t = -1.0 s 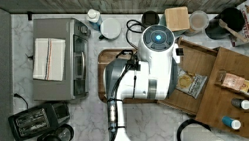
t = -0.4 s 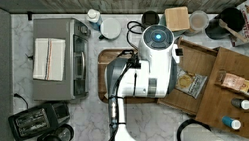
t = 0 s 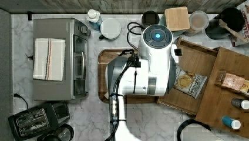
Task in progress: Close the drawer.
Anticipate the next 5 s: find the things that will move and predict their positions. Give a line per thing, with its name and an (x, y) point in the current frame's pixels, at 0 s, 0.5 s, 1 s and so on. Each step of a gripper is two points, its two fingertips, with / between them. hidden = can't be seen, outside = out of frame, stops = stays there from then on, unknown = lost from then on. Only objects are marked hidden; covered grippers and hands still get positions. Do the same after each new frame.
robot gripper: (146, 61)/(154, 61) (146, 61)/(153, 62) (145, 62)/(153, 62) (145, 61)/(153, 61) (145, 59)/(152, 59) (145, 59)/(152, 59) (147, 61)/(152, 58) (157, 64)/(161, 59) (166, 69)/(169, 63) (178, 72)/(180, 67) (191, 75)/(194, 70)

